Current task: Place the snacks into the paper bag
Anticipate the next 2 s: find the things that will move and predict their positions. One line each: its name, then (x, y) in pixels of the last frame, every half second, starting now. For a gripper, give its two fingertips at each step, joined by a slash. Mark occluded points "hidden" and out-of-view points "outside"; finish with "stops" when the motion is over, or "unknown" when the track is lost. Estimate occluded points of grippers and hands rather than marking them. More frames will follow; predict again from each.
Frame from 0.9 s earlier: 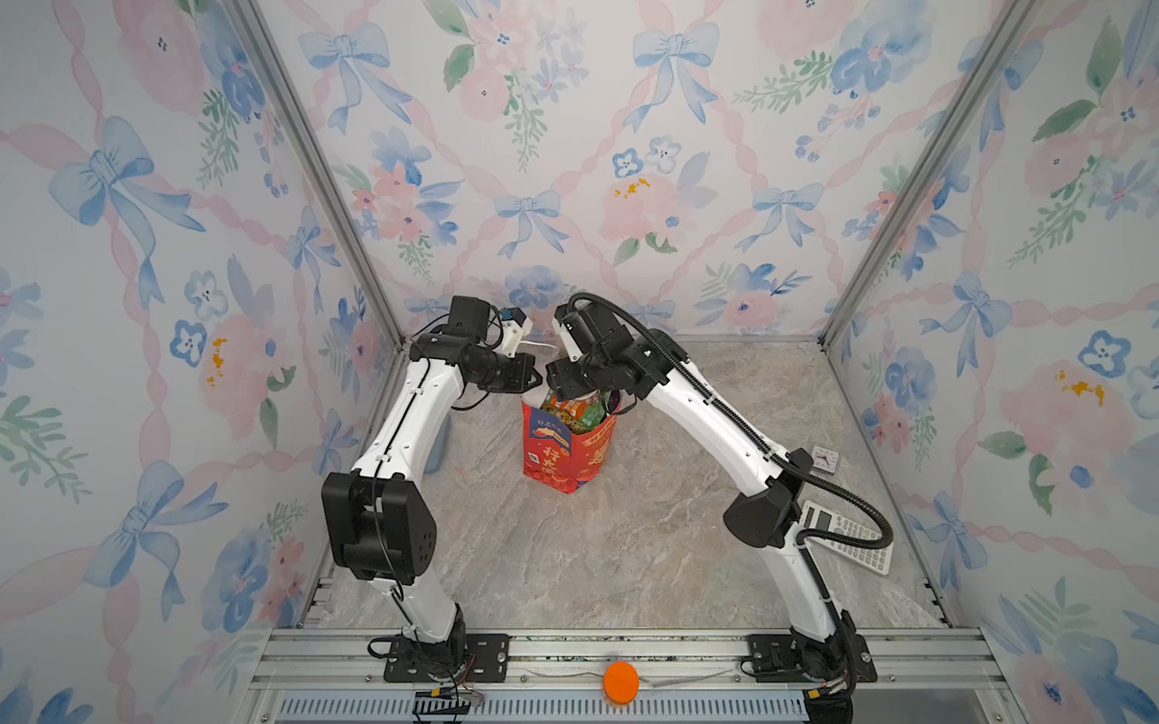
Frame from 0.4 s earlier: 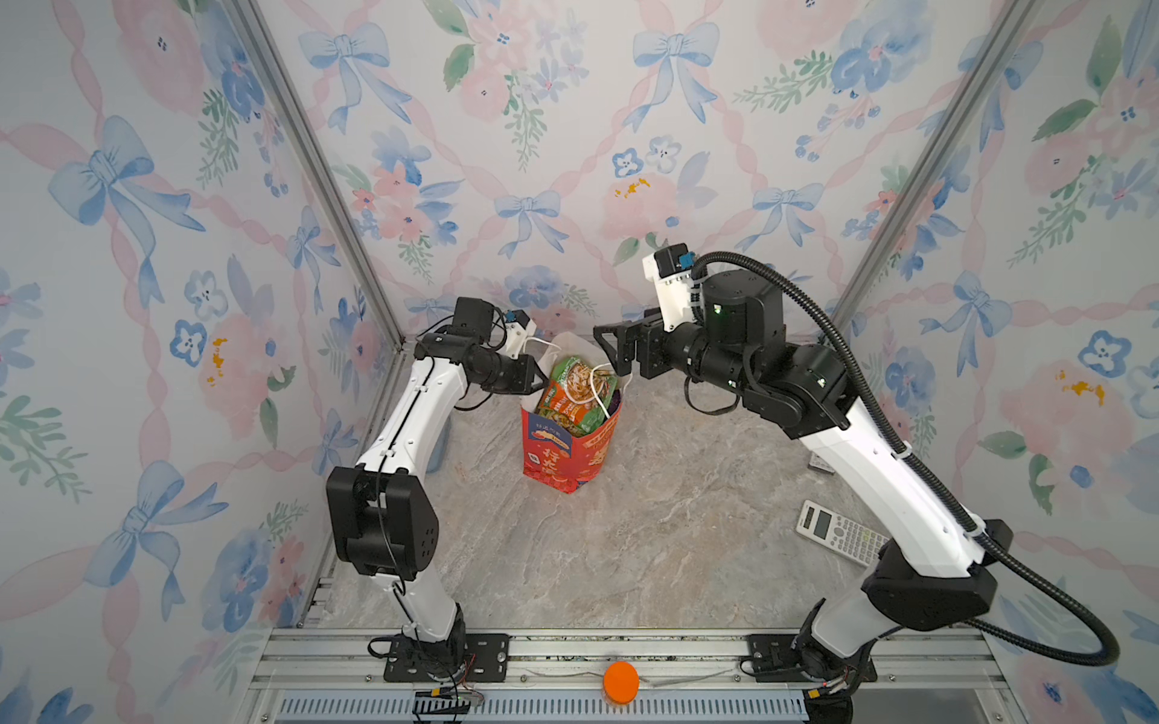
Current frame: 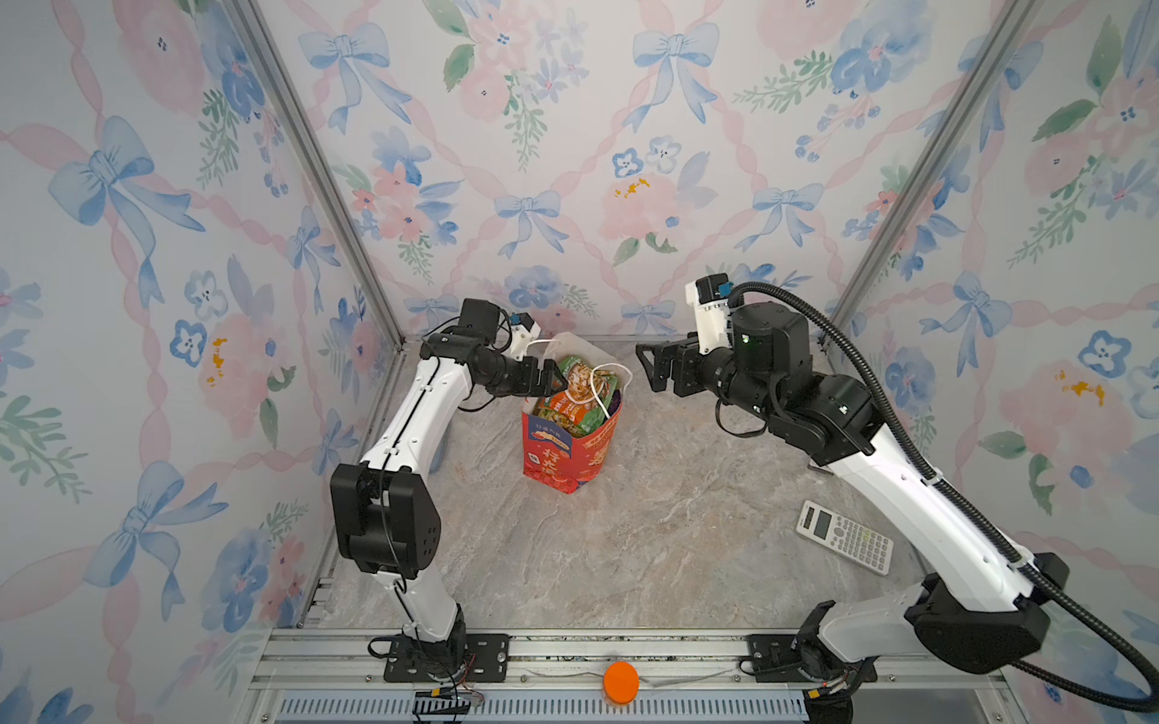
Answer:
robot's left gripper: (532, 387)/(566, 385) (525, 371)/(561, 374) (489, 378)/(533, 386) (450, 431)/(497, 431) (438, 452)/(481, 448)
robot's right gripper: (639, 347)/(688, 335) (672, 351)/(722, 345) (726, 413)/(776, 415) (760, 444)/(810, 451) (744, 442)/(790, 443)

